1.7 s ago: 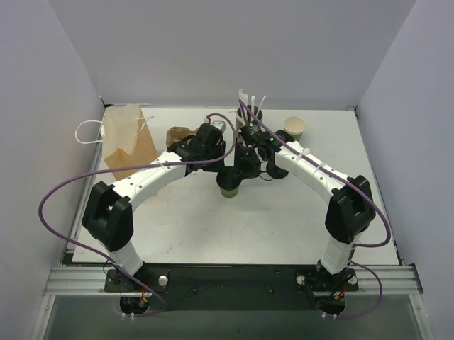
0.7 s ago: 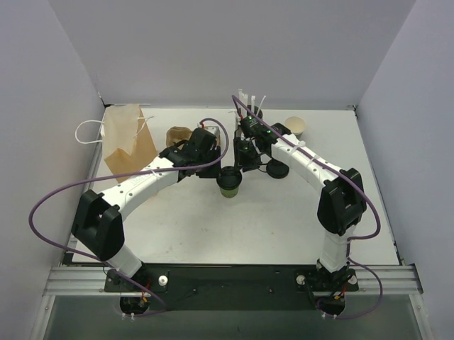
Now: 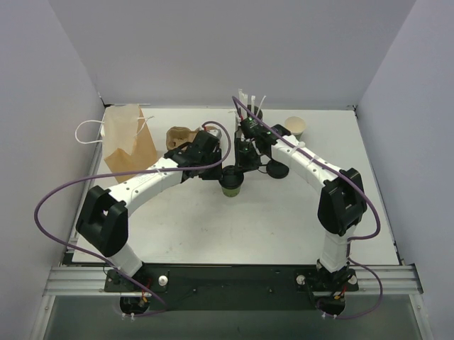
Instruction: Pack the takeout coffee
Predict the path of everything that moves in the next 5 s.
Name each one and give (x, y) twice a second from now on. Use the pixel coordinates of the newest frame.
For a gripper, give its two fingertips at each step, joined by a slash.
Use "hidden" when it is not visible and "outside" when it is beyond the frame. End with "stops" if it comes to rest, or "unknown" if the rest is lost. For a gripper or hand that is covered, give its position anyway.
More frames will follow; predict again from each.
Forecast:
robot's left gripper: (219, 177)/(223, 177) (218, 176)/(222, 176) (217, 174)/(221, 174) (217, 168)/(222, 169) (216, 168)/(224, 168) (214, 168)/(221, 168) (215, 173)/(221, 172) stops

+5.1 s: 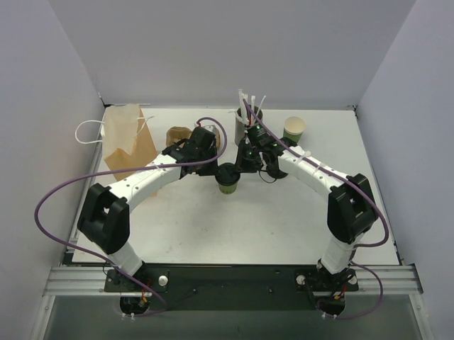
robot's right gripper: (233, 172)/(235, 172) (230, 170)/(235, 171) (231, 172)/(236, 173) (234, 174)/(237, 174) (234, 174)/(237, 174) (230, 166)/(234, 166) (228, 162)/(234, 161) (234, 162)/(240, 162) (237, 167)/(241, 167) stops

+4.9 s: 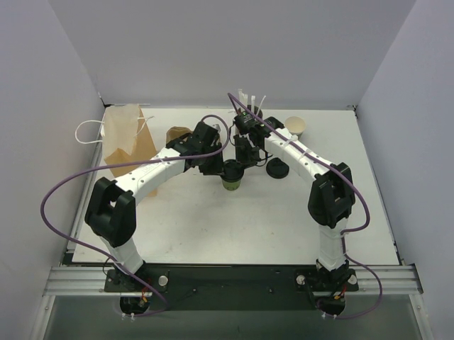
robot's left gripper: (220, 173)/(226, 173) (220, 173)/(225, 172) (221, 172)/(224, 171) (221, 170)/(224, 169) (220, 168)/(225, 167) (219, 162)/(224, 161) (220, 169)/(224, 169) stops

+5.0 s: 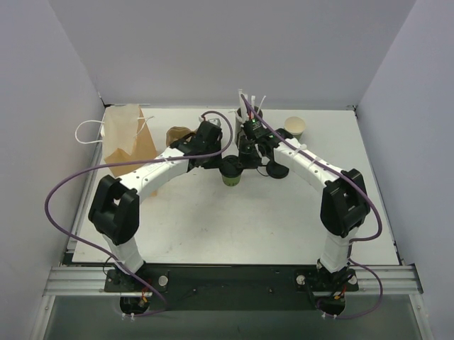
robot's right gripper: (236, 168)/(238, 168) (233, 171)/(239, 172) (240, 157)/(245, 157) (240, 159)/(244, 159) (239, 161)/(242, 161) (240, 159)/(242, 159) (237, 162)/(240, 162) (238, 163)/(241, 163) (241, 159)/(245, 158) (240, 160)/(244, 160) (240, 165)/(242, 165)

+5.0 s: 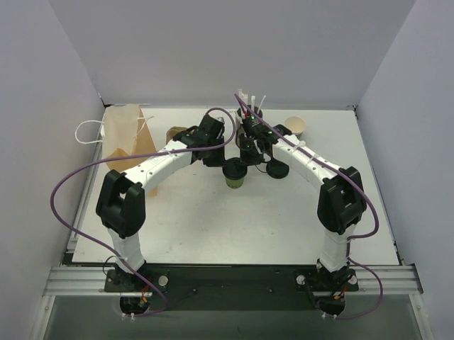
robot's left gripper: (223, 166)/(226, 165) (223, 167)/(225, 166) (223, 167)/(226, 166) (223, 168)/(225, 167) (223, 167)/(226, 165) (220, 161)/(227, 160) (192, 151)/(201, 148) (191, 156)/(200, 154) stops
robot's right gripper: (240, 165)/(242, 165) (240, 165)/(242, 165) (240, 165)/(242, 165) (240, 165)/(242, 165) (240, 165)/(242, 165) (239, 158)/(246, 159) (225, 165)/(244, 163) stops

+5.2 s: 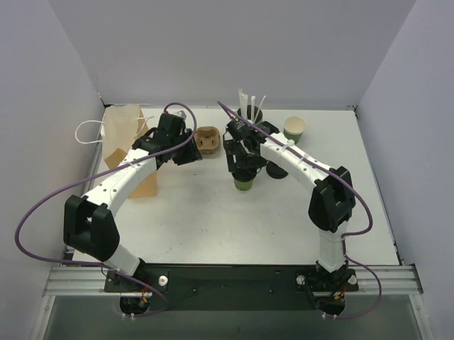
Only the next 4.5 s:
green cup with black lid: (244, 176) (298, 186) (323, 191) stops
brown cardboard cup carrier: (194, 140) (194, 140) (194, 140) (194, 140) (194, 140) (194, 140) (194, 141) (193, 144) (194, 148) (195, 149)
robot's left gripper: (193, 160)/(202, 157) (196, 160)/(204, 158) (196, 161)/(205, 158) (196, 161)/(205, 158) (196, 161)/(205, 158) (194, 139)/(201, 137) (186, 129)/(195, 128) (186, 136)/(196, 135) (185, 140)/(198, 140) (192, 142)/(200, 142)
robot's right gripper: (234, 171)/(251, 168) (291, 177)/(309, 181) (317, 180)/(334, 188) (313, 180)/(335, 191) (313, 180)/(336, 191) (295, 160)/(319, 168) (254, 156)/(274, 160) (250, 156)/(269, 159) (249, 155)/(268, 158) (232, 153)/(243, 156)

